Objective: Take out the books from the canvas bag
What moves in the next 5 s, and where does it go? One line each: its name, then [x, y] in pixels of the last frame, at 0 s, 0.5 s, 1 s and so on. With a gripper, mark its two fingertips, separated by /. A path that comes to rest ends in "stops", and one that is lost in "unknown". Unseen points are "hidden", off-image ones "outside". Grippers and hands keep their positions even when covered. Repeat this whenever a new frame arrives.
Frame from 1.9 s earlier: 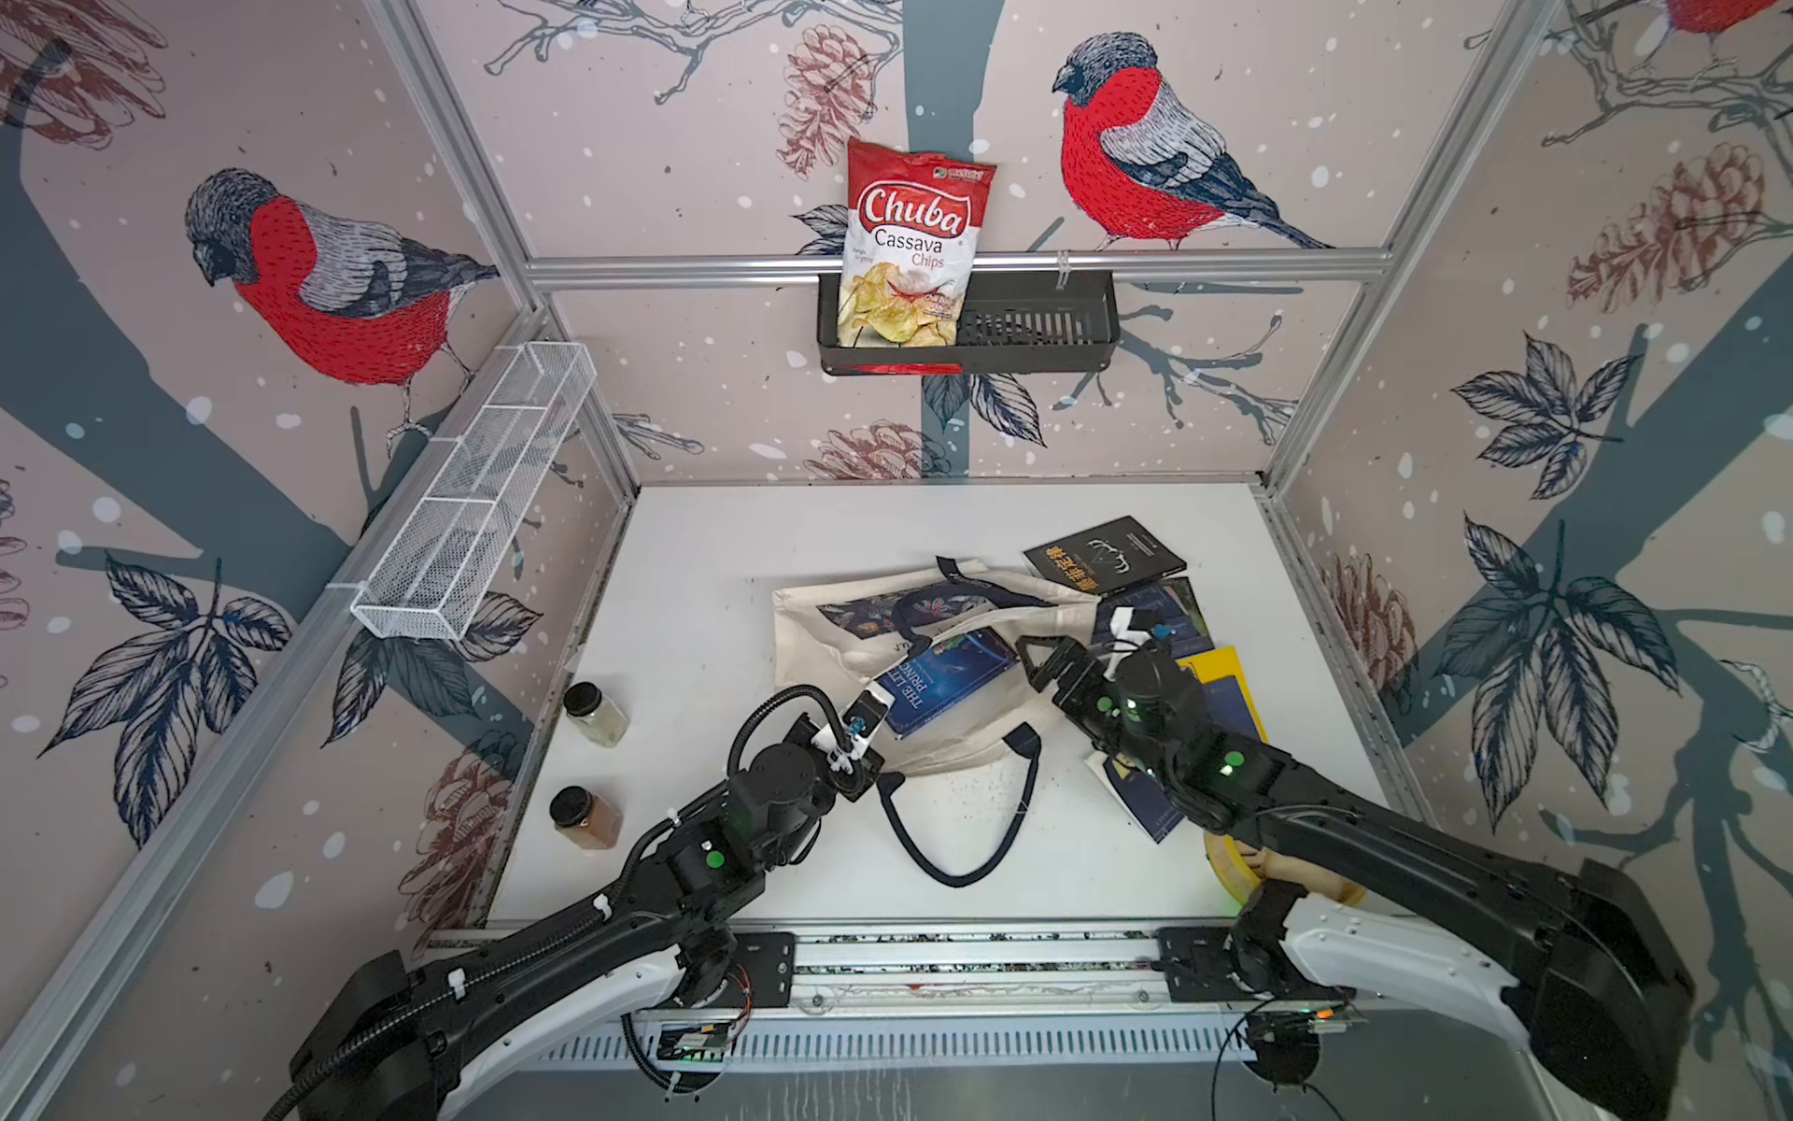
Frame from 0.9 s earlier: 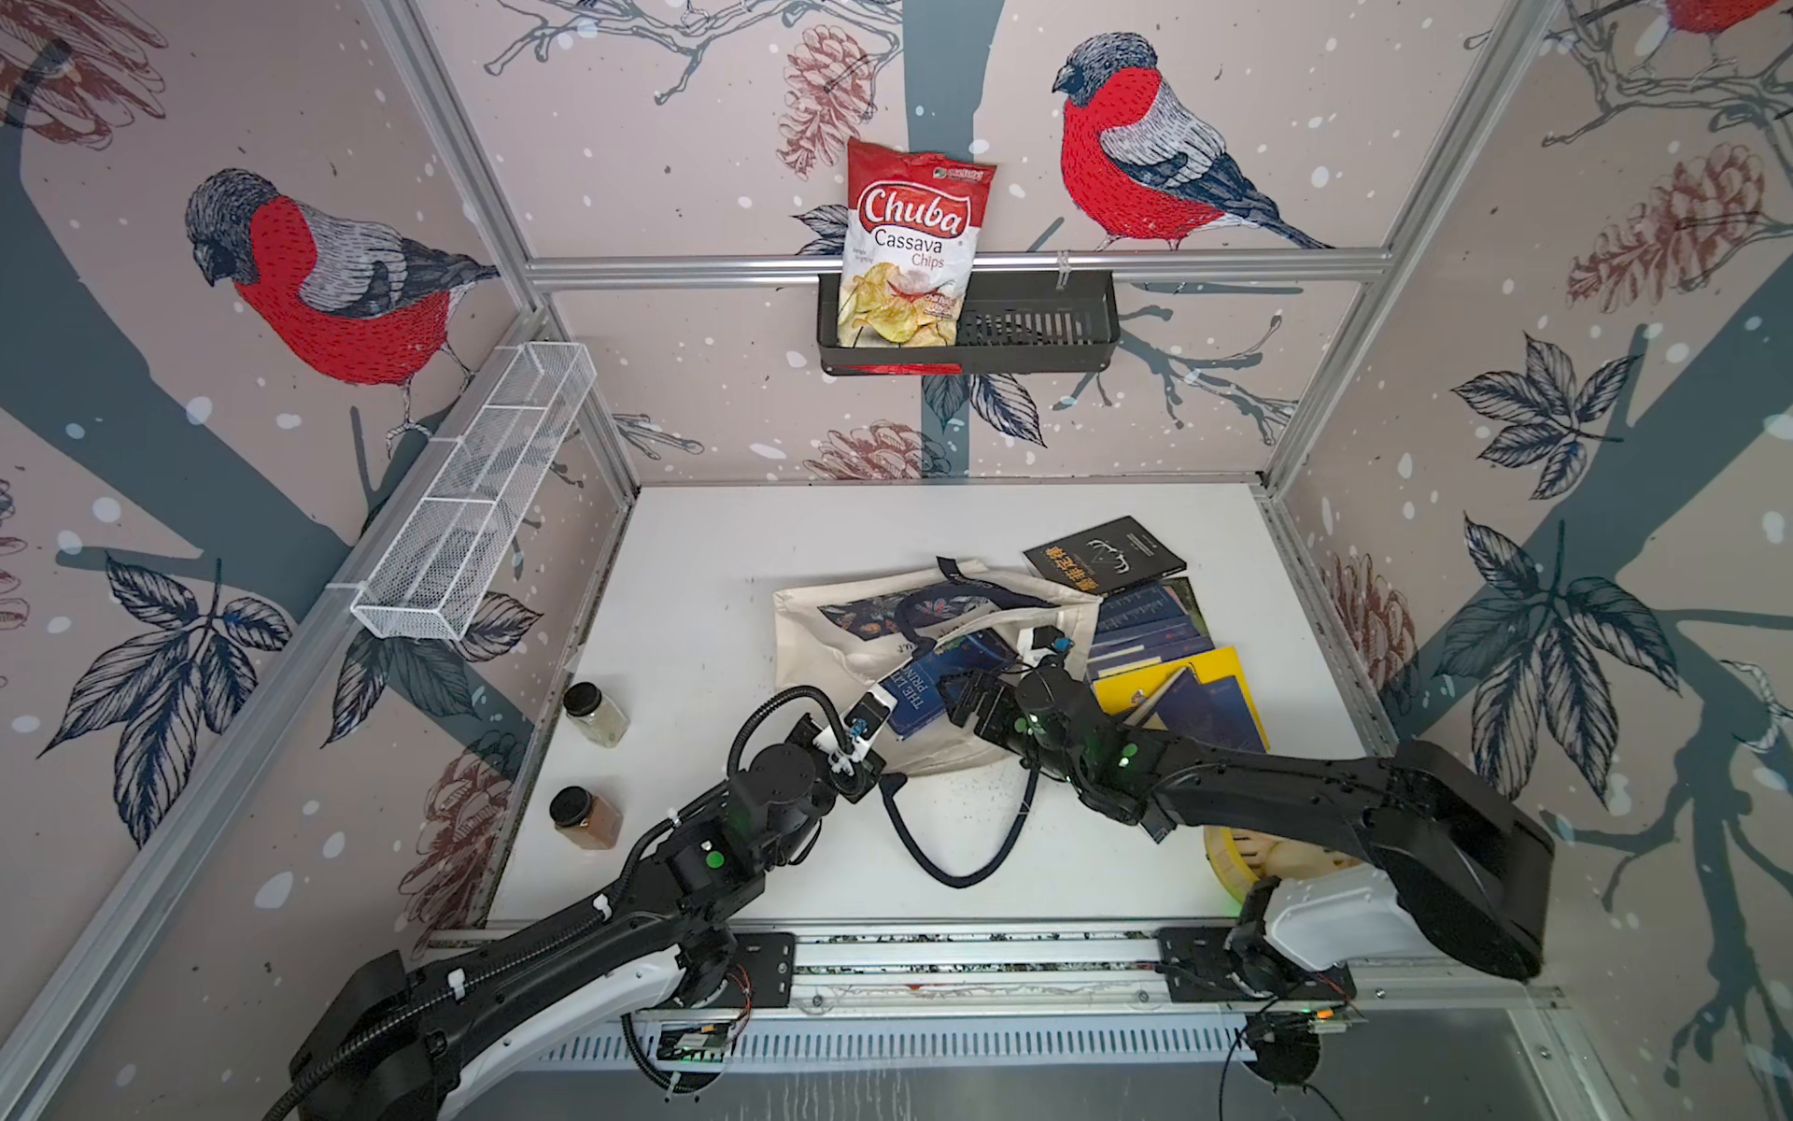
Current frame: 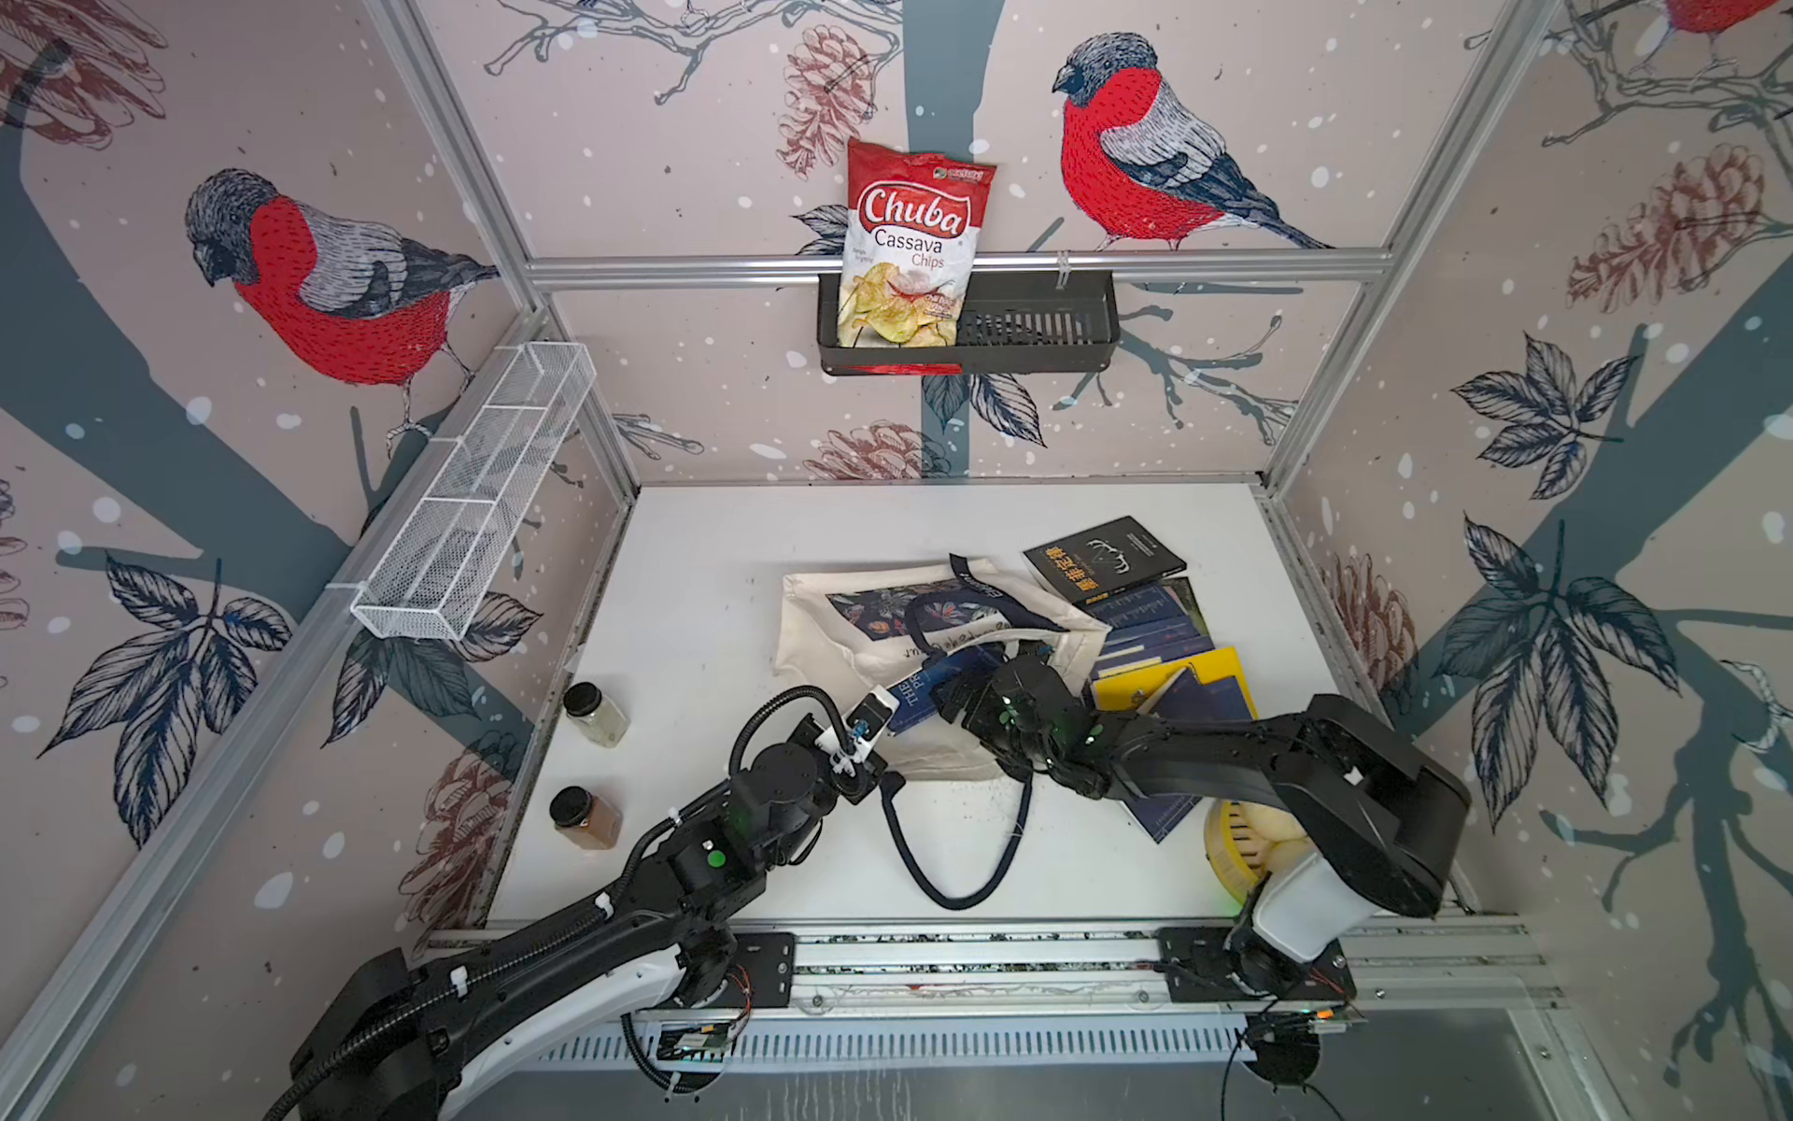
blue Little Prince book: [938, 673] [938, 670] [935, 667] [931, 665] [927, 662] [936, 670] [961, 658] [989, 639] [1034, 605] [1104, 548] [1174, 491]
robot's right gripper: [932, 692]/[977, 725] [931, 683]/[966, 714] [934, 667]/[957, 692] [937, 649]/[949, 663] [930, 652]/[936, 658] [930, 651]/[934, 654] [971, 667]/[976, 668] [1024, 636]/[1030, 635] [1028, 613]/[1033, 611] [1077, 535]/[1082, 534] [1181, 472]/[1186, 474]

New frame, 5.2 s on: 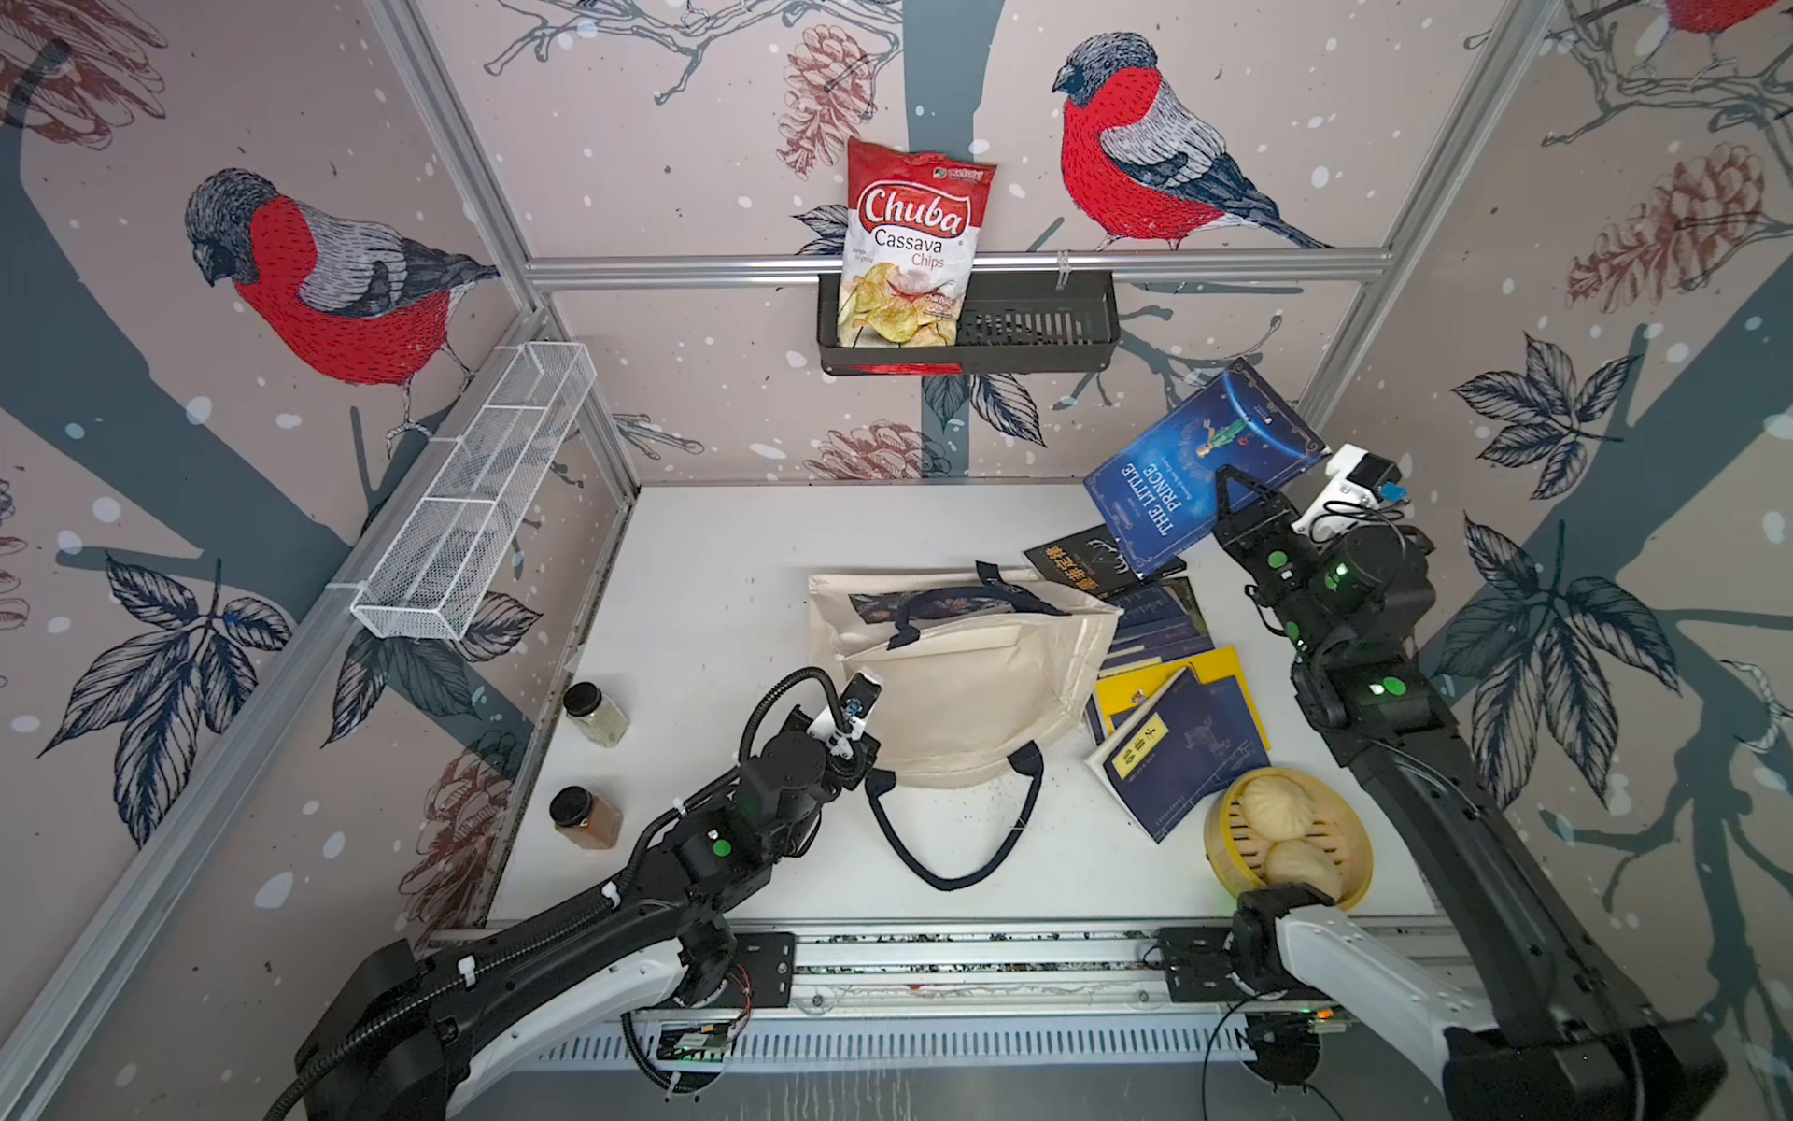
blue Little Prince book: [1202, 468] [1197, 505] [1182, 546] [1165, 572] [1149, 586] [1132, 577] stops
robot's right gripper: [1221, 469]/[1225, 472] [1248, 491]/[1250, 496] [1207, 546]/[1208, 551] [1189, 567]/[1190, 573] [1174, 586]/[1179, 606] [1197, 574]/[1207, 617] [1081, 634]/[1106, 677] [1048, 728]/[1080, 774] [944, 753]/[979, 798] [930, 715]/[947, 748] [926, 716]/[927, 718]

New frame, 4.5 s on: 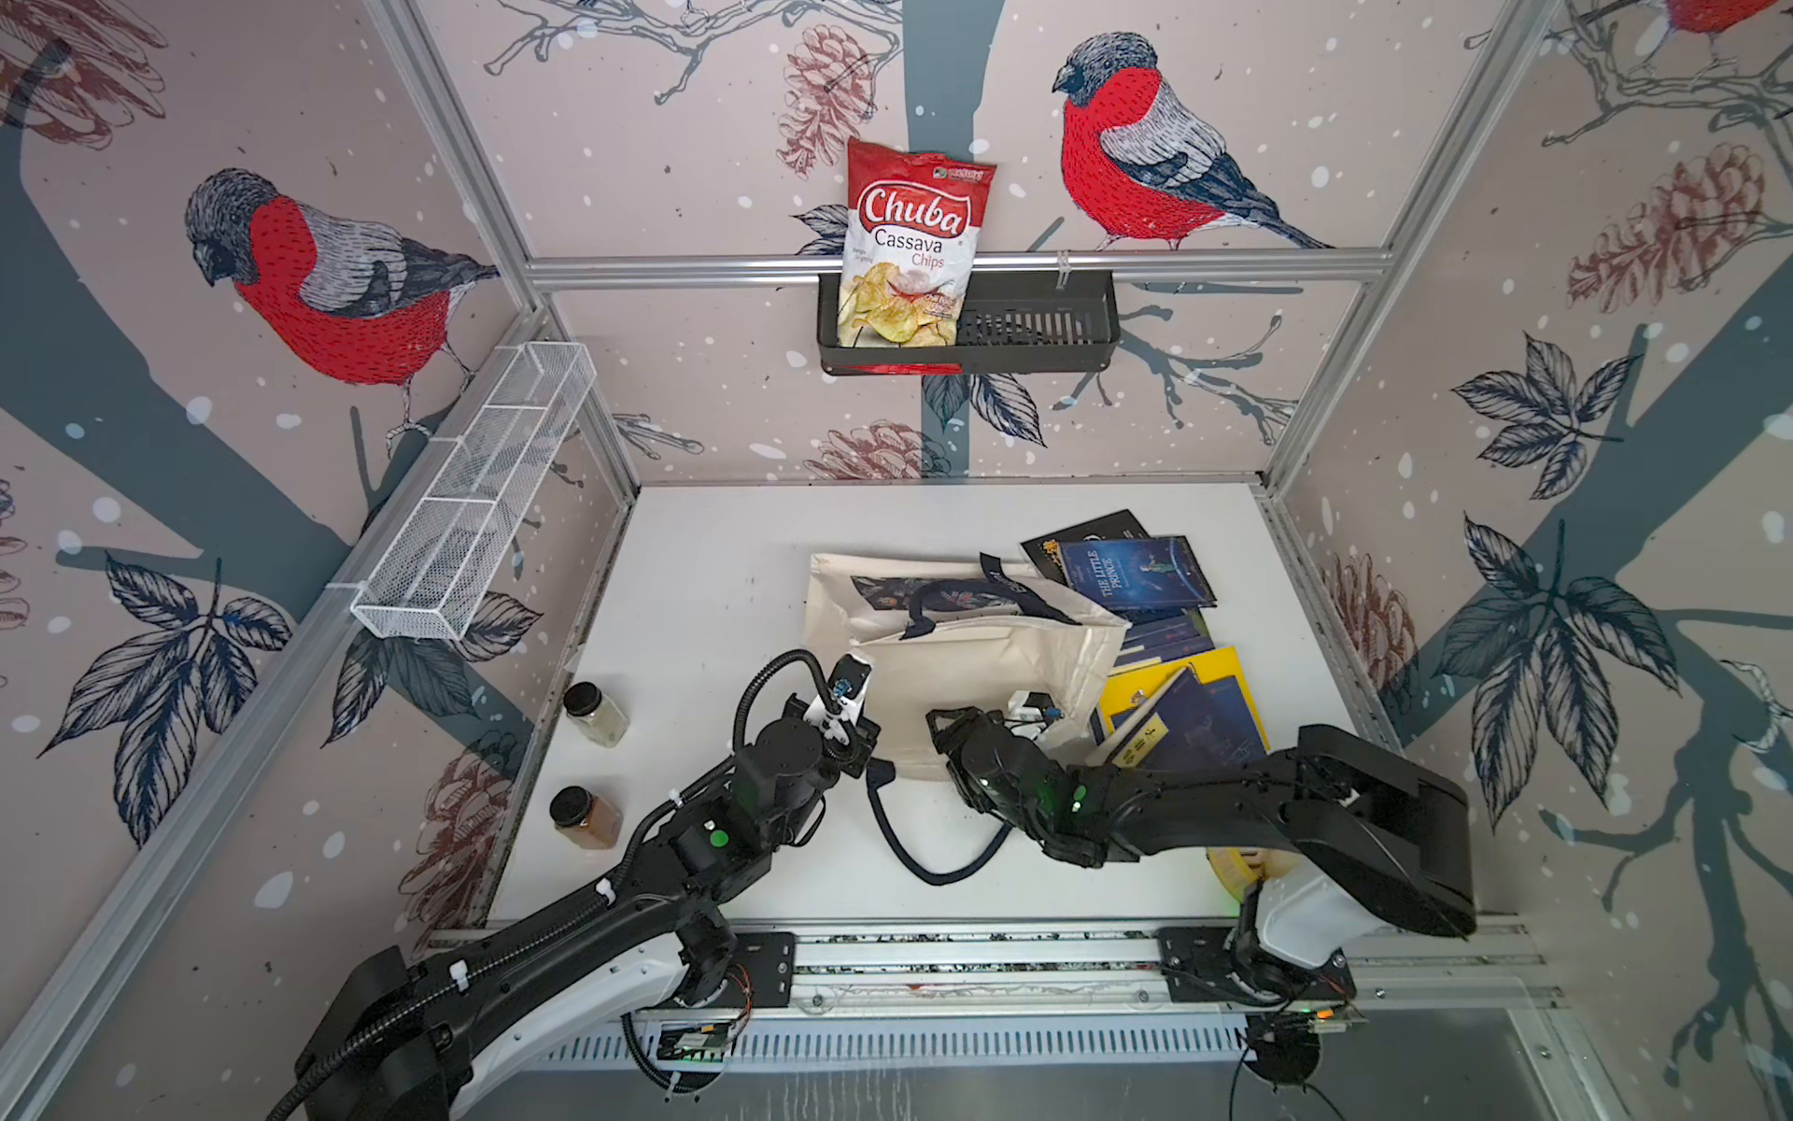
cream canvas tote bag: [958, 667] [952, 653] [944, 647] [941, 613] [935, 566] stops
robot's left gripper: [862, 675]/[866, 677] [862, 677]/[866, 680] [819, 649]/[895, 688] [767, 609]/[855, 640] [765, 611]/[854, 639] [768, 613]/[857, 639] [772, 612]/[861, 639] [743, 607]/[835, 615] [661, 624]/[744, 601] [660, 649]/[735, 627] [669, 652]/[742, 635]
robot's right gripper: [930, 715]/[947, 748] [926, 716]/[927, 718] [928, 705]/[929, 707] [920, 646]/[921, 648] [914, 607]/[924, 616] [899, 576]/[937, 602] [886, 568]/[946, 595] [954, 502]/[1020, 521] [1232, 538]/[1304, 578] [1234, 601]/[1307, 633] [1213, 620]/[1283, 647]

